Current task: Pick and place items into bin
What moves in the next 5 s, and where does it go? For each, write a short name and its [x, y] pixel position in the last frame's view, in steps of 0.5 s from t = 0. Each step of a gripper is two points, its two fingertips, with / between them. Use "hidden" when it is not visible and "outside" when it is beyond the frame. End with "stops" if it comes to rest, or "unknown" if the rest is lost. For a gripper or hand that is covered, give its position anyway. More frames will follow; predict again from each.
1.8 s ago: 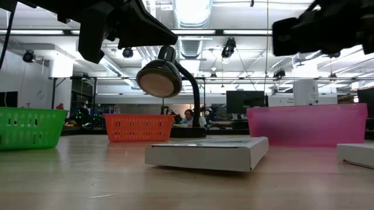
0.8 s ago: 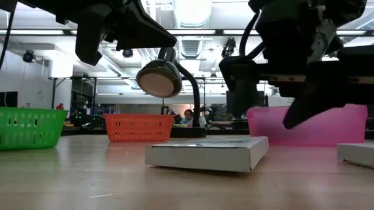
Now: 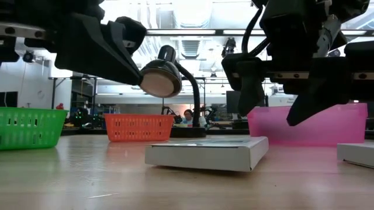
flat white printed box: [209, 152] [209, 152] [211, 152] [226, 152] [238, 151] [238, 147] [231, 138] [224, 128] [216, 116] [208, 95] [200, 76]
white box with green side: [370, 155] [370, 155] [370, 155] [370, 155] [370, 152] [367, 146] [366, 150] [366, 153] [365, 156] stops
robot's left gripper: [142, 61]/[142, 61] [170, 98]/[170, 98] [187, 121]/[187, 121] [208, 140]/[207, 140] [207, 147]/[207, 147] [204, 149]/[204, 149] [204, 149]/[204, 149] [204, 139]/[204, 139] [189, 77]/[189, 77] [185, 9]/[184, 9] [164, 11]/[164, 11]
robot's right gripper: [285, 123]/[241, 116] [285, 123]/[242, 117] [298, 127]/[251, 119] [293, 137]/[250, 123] [284, 172]/[245, 150] [266, 154]/[238, 135] [250, 135]/[229, 119] [241, 126]/[234, 119] [234, 118]/[231, 115] [225, 105]/[223, 102] [210, 76]/[209, 73]

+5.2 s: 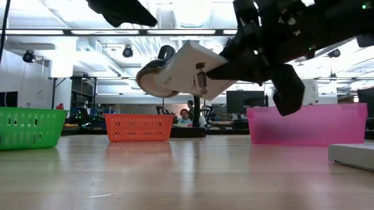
flat white printed box: [196, 70] [188, 64] [172, 53] [153, 61] [140, 76] [137, 85] [138, 91] [138, 97] [138, 98] [140, 106] [140, 113]
robot's left gripper: [156, 10]/[156, 10] [121, 8]/[121, 8] [113, 30]/[113, 30] [92, 15]/[92, 15] [76, 7]/[76, 7] stops
robot's right gripper: [206, 75]/[206, 72] [198, 68]/[197, 65] [180, 55]/[180, 53] [161, 60]/[161, 58] [145, 75]/[146, 73] [144, 84]/[145, 82] [143, 88]/[144, 86] [143, 92]/[143, 91] [141, 94]/[142, 93] [144, 109]/[145, 107] [144, 109]/[144, 106]

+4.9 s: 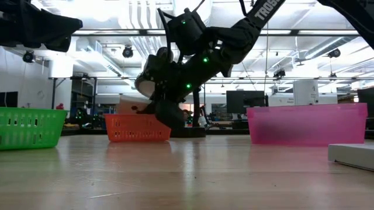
flat white printed box: [140, 114] [141, 109] [139, 116] [139, 124] [140, 129] stops
robot's left gripper: [76, 9]/[76, 9] [76, 9]/[76, 9] [77, 13]/[77, 13] [77, 12]/[77, 12] [77, 12]/[77, 12] [77, 12]/[77, 12] [77, 12]/[77, 12] [77, 12]/[77, 12] [77, 12]/[77, 12] [78, 21]/[78, 21] [83, 11]/[83, 11]
robot's right gripper: [144, 109]/[145, 107] [142, 105]/[143, 101] [140, 106]/[141, 100] [140, 106]/[141, 99] [136, 100]/[137, 93] [156, 84]/[157, 75] [184, 75]/[182, 70] [257, 27]/[249, 29] [358, 2]/[337, 13] outside outside

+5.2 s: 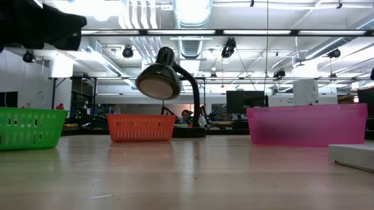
white box with green side: [365, 156] [365, 156] [365, 156] [365, 156] [365, 156] [365, 156] [365, 156] [365, 156] [365, 156] [365, 156] [358, 159]
robot's left gripper: [81, 5]/[81, 5] outside outside [203, 40]/[199, 60] [250, 43]/[249, 70] [279, 23]/[278, 57] [304, 10]/[294, 53] [367, 38]/[359, 90] outside/[362, 106] outside/[359, 107] [362, 86]/[338, 124]

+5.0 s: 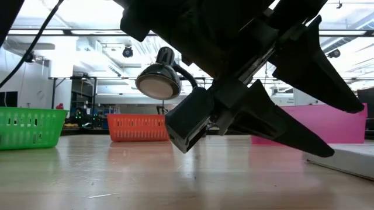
white box with green side: [358, 159] [359, 159] [360, 159] [362, 153] [361, 157] [365, 157] [368, 160] [368, 160] [370, 158] [371, 159] [373, 160]
robot's left gripper: [362, 86]/[338, 124] [353, 101]/[327, 139] [355, 96]/[331, 134] [367, 92]/[344, 132] [369, 107]/[348, 148] [368, 108]/[347, 148] [367, 105]/[347, 145] [370, 104]/[349, 144] [371, 102]/[351, 142] outside/[367, 132] outside/[362, 133]

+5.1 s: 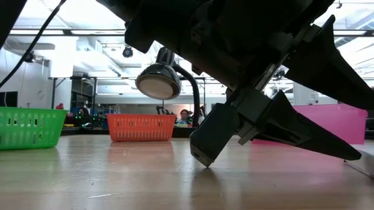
white box with green side: [373, 160] [373, 156] [373, 152] hidden [373, 158] [373, 158] [373, 158] [364, 162] [355, 162] [348, 162] [349, 162]
robot's left gripper: outside/[362, 132] outside/[364, 130] outside/[365, 130] outside outside outside [372, 141]/[348, 183] [346, 133]/[323, 170] [334, 153]/[303, 192] [334, 156]/[304, 197] [336, 153]/[308, 194]

